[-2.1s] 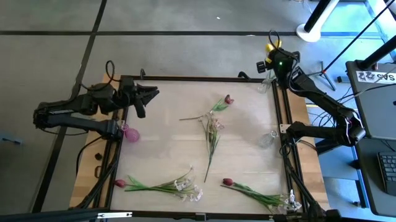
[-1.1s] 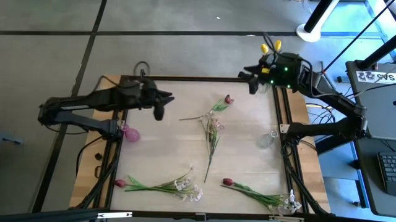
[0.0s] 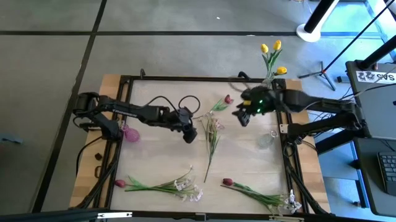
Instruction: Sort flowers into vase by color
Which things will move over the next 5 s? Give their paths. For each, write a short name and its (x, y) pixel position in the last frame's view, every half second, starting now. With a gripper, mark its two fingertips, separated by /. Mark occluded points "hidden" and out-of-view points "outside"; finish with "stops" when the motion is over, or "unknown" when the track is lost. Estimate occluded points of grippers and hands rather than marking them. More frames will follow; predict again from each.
white flower bunch: (212, 137) (212, 137) (212, 137) (212, 137) (207, 129) (221, 111) (252, 110) (282, 123) (309, 135) (298, 119) (290, 109)
robot's left gripper: (193, 127)/(195, 130) (185, 135)/(189, 138) (181, 143)/(185, 145) (182, 146)/(187, 148) (183, 144)/(187, 147) (184, 144)/(188, 146) (192, 142)/(196, 144) (202, 141)/(205, 144) (206, 139)/(208, 143) stops
robot's right gripper: (231, 115)/(235, 109) (219, 139)/(227, 132) (212, 136)/(223, 135) (208, 132)/(215, 131) (206, 126)/(207, 126) (223, 102)/(223, 102) (265, 111)/(265, 111) (295, 123)/(294, 122) (313, 132)/(313, 132) (295, 108)/(295, 108) (291, 107)/(291, 107)

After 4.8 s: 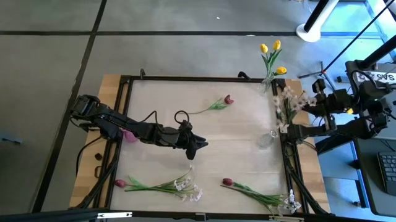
white flower bunch: (291, 109) (290, 108) (282, 115) (278, 121) (275, 123) stops
robot's left gripper: (206, 141)/(208, 144) (206, 141)/(208, 144) (206, 140)/(208, 143) (204, 142)/(205, 145) (201, 135)/(202, 138) (203, 119)/(204, 122) (203, 136)/(204, 137) (203, 144)/(203, 146) (201, 142)/(201, 145) (199, 144)/(200, 147) (199, 146)/(200, 149)
robot's right gripper: (294, 107)/(294, 107) (295, 106)/(295, 106) (287, 113)/(287, 113) (285, 122)/(284, 120) (292, 128)/(290, 118) (306, 114)/(299, 102) (294, 119)/(283, 104) (296, 144)/(279, 130) (299, 201)/(280, 188) (286, 218)/(273, 205) (275, 213)/(266, 200)

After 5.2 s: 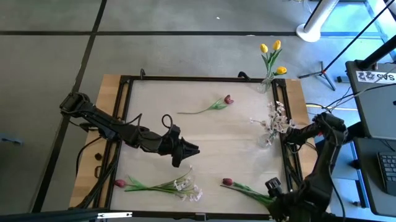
white flower bunch: (269, 199) (269, 199) (267, 188) (267, 187) (265, 183) (260, 179) (257, 178) (245, 177) (253, 182) (254, 182) (249, 180)
red tulip: (243, 189) (243, 189) (243, 182) (243, 181) (242, 179) (241, 179) (241, 178) (232, 174) stops
robot's right gripper: (276, 213)/(268, 200) (272, 207)/(268, 194) (270, 184)/(267, 177) (271, 193)/(267, 184) (273, 188)/(269, 180) (261, 196)/(260, 187) (259, 186)/(266, 184) (249, 190)/(251, 183) (255, 186)/(262, 182) (251, 183)/(260, 181) (250, 182)/(250, 182)

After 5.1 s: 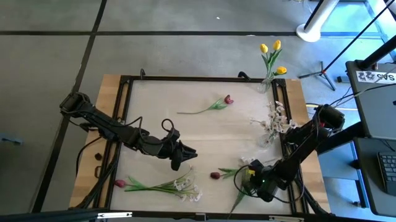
white flower bunch: (248, 180) (250, 180) (251, 179) (253, 179) (250, 180) (247, 160) (248, 116) (292, 79) (313, 68) (303, 91) (298, 103)
red tulip: (232, 174) (232, 174) (232, 174) (233, 174) (223, 180) (220, 183) (201, 189) stops
robot's left gripper: (196, 152)/(197, 156) (196, 152)/(197, 156) (196, 152)/(197, 155) (196, 152)/(197, 155) (197, 143)/(199, 146) (200, 135)/(201, 139) (200, 135)/(200, 140) (202, 125)/(203, 129) (210, 105)/(212, 108) (212, 97)/(214, 100) (209, 97)/(211, 100)
robot's right gripper: (249, 184)/(250, 183) (257, 184)/(257, 183) (259, 185)/(267, 180) (254, 183)/(257, 181) (251, 181)/(252, 181) (238, 156)/(238, 156) (253, 118)/(253, 117) (301, 64)/(301, 64) (303, 70)/(304, 70) (294, 97)/(294, 97) (293, 108)/(293, 108)

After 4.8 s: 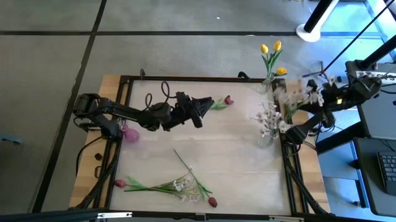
white flower bunch: (298, 103) (298, 103) (295, 108) (290, 117) (289, 119) stops
white flower bunch: (173, 187) (173, 187) (173, 187) (173, 187) (173, 187) (173, 187) (173, 187) (172, 188) (172, 190) (176, 179) (195, 116)
red tulip: (202, 188) (202, 188) (202, 188) (202, 188) (202, 188) (202, 188) (202, 188) (202, 188) (202, 188) (204, 187) (216, 181)
robot's left gripper: (212, 99)/(214, 102) (208, 95)/(211, 98) (210, 87)/(213, 91) (210, 90)/(213, 93) (210, 95)/(213, 99) (207, 104)/(211, 107) (198, 150)/(201, 152) (171, 186)/(174, 189) (168, 183)/(170, 187) (171, 178)/(171, 179) (191, 123)/(191, 123)
robot's right gripper: (293, 107)/(293, 107) (288, 113)/(288, 113) (292, 112)/(292, 112) (286, 122)/(285, 120) (287, 127)/(285, 119) (294, 130)/(289, 116) (312, 92)/(308, 79) (316, 76)/(315, 63) (310, 80)/(310, 67) (309, 81)/(308, 67) (291, 93)/(293, 75)

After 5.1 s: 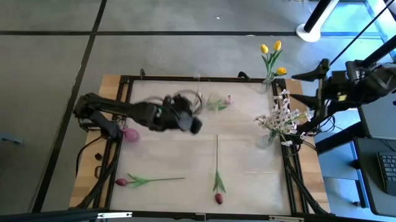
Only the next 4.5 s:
white flower bunch: (199, 104) (217, 97) (235, 90) (250, 83) (253, 75) (255, 68) (241, 75) (235, 78) (239, 94) (239, 104)
robot's left gripper: (193, 109)/(194, 109) (224, 89)/(224, 89) (225, 85)/(225, 85) (227, 90)/(227, 90) (232, 100)/(232, 100) (224, 104)/(225, 110) (232, 102)/(234, 112) (234, 109)/(234, 110) (231, 121)/(231, 121) (230, 127)/(230, 128)
robot's right gripper: (287, 96)/(288, 79) (265, 113)/(268, 96) (250, 111)/(254, 96) (237, 102)/(241, 91) (233, 98)/(233, 97) (246, 84)/(246, 84) (238, 93)/(238, 93) (233, 94)/(234, 91) (231, 116)/(233, 104) (227, 120)/(227, 118)

